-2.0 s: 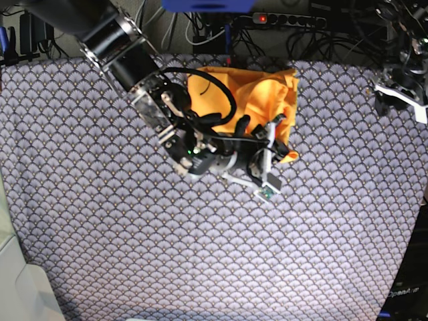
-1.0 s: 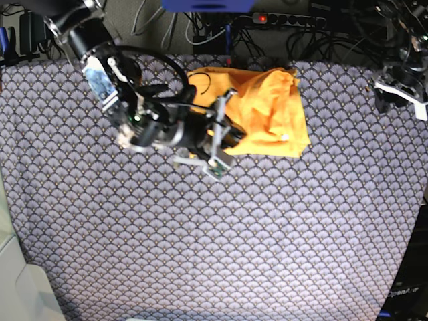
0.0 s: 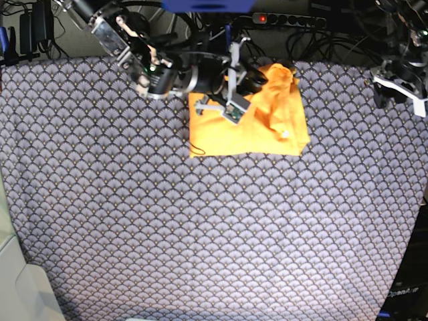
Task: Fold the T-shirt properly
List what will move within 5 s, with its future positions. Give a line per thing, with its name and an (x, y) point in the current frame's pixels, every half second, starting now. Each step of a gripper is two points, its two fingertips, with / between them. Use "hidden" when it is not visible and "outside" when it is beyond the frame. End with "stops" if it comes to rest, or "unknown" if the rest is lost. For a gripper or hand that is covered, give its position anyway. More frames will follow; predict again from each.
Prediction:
orange T-shirt: (247, 112) (247, 112) (247, 112) (247, 112) (247, 113) (243, 117) (233, 131) (226, 140) stops
robot's left gripper: (393, 104)/(376, 107) (391, 104)/(374, 106) (392, 105)/(374, 107) (348, 91)/(340, 88) (313, 79)/(313, 79) (284, 89)/(284, 88) (273, 127)/(273, 127) (292, 170)/(292, 170) (306, 131)/(306, 131) (266, 160)/(266, 160) (260, 186)/(259, 186)
robot's right gripper: (265, 81)/(260, 88) (277, 74)/(271, 81) (269, 78)/(263, 85) (212, 117)/(206, 123) (155, 148)/(154, 149) (156, 139)/(155, 140) (161, 127)/(160, 128) (165, 114)/(164, 115) (146, 155)/(145, 156) (177, 122)/(176, 122) (186, 97)/(185, 98)

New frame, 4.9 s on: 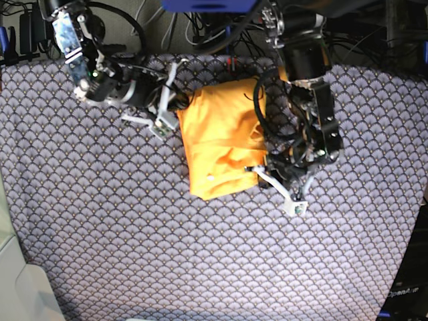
robot's left gripper: (259, 184)/(259, 184) (332, 187)/(332, 187) (332, 143)/(332, 143) (278, 164)/(277, 164) (263, 173)/(263, 173) (248, 180)/(248, 180) (265, 189)/(265, 189) (383, 132)/(383, 132) (397, 109)/(397, 109) (395, 102)/(395, 102) (394, 101)/(394, 101)
robot's right gripper: (188, 103)/(187, 104) (143, 115)/(142, 116) (193, 129)/(192, 130) (198, 118)/(197, 119) (198, 119)/(197, 121) (179, 129)/(178, 130) (184, 128)/(183, 129) (228, 134)/(227, 135) (243, 137)/(242, 138) (248, 162)/(247, 163) (261, 160)/(260, 161)

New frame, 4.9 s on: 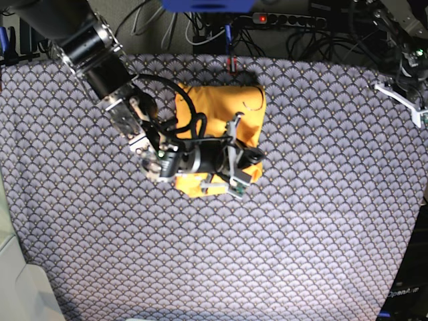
robot's left gripper: (394, 101)/(394, 101) (394, 96)/(393, 96) (394, 96)/(394, 96) (393, 95)/(393, 95) (393, 96)/(393, 96) (393, 96)/(393, 96) (395, 96)/(395, 96) (398, 97)/(398, 97) (402, 93)/(402, 93) (419, 61)/(419, 61) (349, 41)/(349, 41)
robot's right gripper: (260, 156)/(259, 157) (248, 161)/(247, 162) (254, 171)/(254, 172) (217, 184)/(217, 185) (206, 178)/(205, 178) (225, 133)/(225, 134) (216, 113)/(215, 114) (234, 97)/(234, 98) (228, 94)/(227, 95) (190, 47)/(189, 48) (144, 11)/(143, 12)

